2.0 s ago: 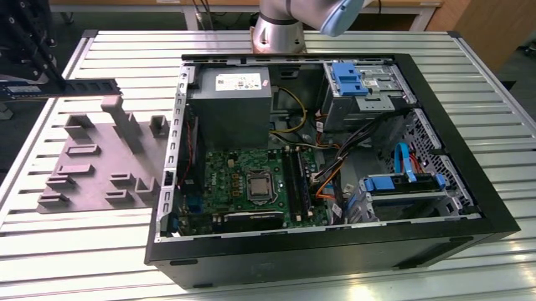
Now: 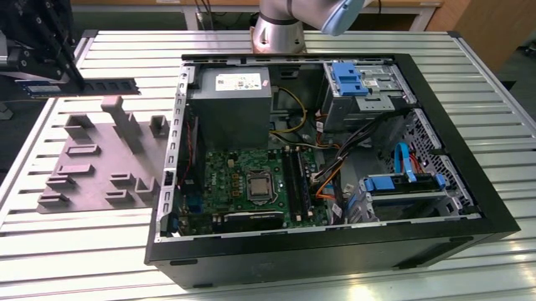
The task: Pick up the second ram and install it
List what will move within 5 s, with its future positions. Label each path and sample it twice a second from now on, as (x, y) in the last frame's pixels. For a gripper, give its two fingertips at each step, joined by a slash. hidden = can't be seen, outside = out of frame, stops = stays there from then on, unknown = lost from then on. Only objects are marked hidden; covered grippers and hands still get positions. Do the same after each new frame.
RAM stick: (80, 88) (82, 88) (85, 88) (88, 88) (92, 87) (95, 87) (97, 87) (100, 87) (102, 87) (105, 87) (107, 87)
gripper: (80, 95)/(79, 97) (83, 95)/(82, 97) (85, 95)/(85, 97) (88, 95)/(87, 97) (91, 95)/(90, 97) (93, 95)/(93, 97) (96, 95)/(95, 97) (99, 95)/(98, 97) (102, 95)/(101, 97) (105, 94)/(104, 97) (107, 94)/(106, 97)

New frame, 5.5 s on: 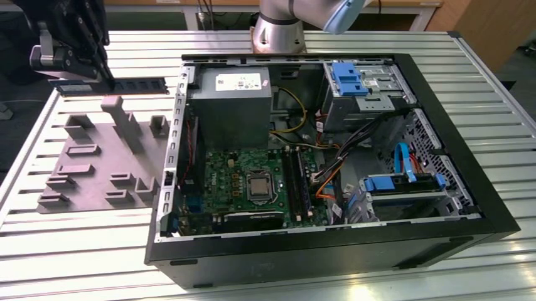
RAM stick: (110, 87) (112, 87) (115, 87) (118, 86) (121, 86) (123, 86) (125, 86) (126, 86) (129, 86) (132, 86) (135, 86)
gripper: (110, 94)/(109, 97) (112, 94)/(111, 96) (114, 94)/(113, 96) (116, 94)/(116, 96) (119, 94)/(119, 96) (122, 94)/(121, 96) (124, 94)/(123, 96) (124, 94)/(124, 96) (127, 94)/(126, 96) (131, 94)/(130, 96) (134, 94)/(133, 96)

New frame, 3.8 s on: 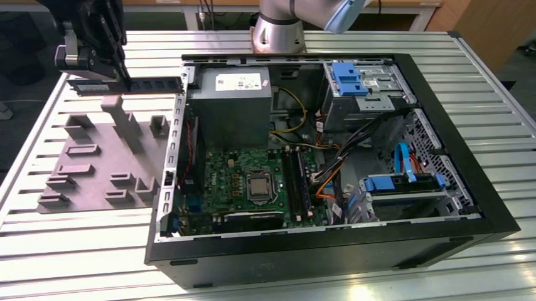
RAM stick: (127, 86) (131, 86) (134, 86) (137, 86) (140, 86) (145, 85) (153, 85) (161, 85) (168, 85) (176, 85) (184, 85)
gripper: (125, 94)/(125, 96) (129, 94)/(128, 96) (133, 94)/(132, 96) (135, 94)/(135, 96) (138, 94)/(137, 96) (142, 93)/(142, 96) (150, 93)/(149, 95) (157, 93)/(157, 95) (164, 93)/(164, 95) (170, 93)/(169, 95) (179, 92)/(179, 95)

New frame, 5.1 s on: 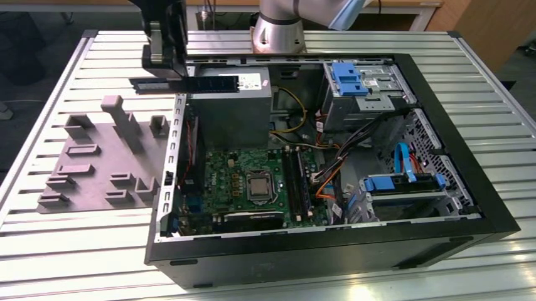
RAM stick: (185, 85) (196, 85) (207, 85) (217, 85) (229, 85) (242, 85) (255, 86) (266, 86) (276, 87) (282, 88) (285, 88)
gripper: (182, 92)/(181, 95) (195, 92)/(194, 94) (207, 92)/(206, 94) (215, 92)/(215, 94) (222, 92)/(222, 94) (235, 92)/(235, 94) (250, 92)/(250, 94) (257, 93)/(257, 95) (269, 93)/(270, 95) (279, 94)/(279, 96) (279, 94)/(279, 96)

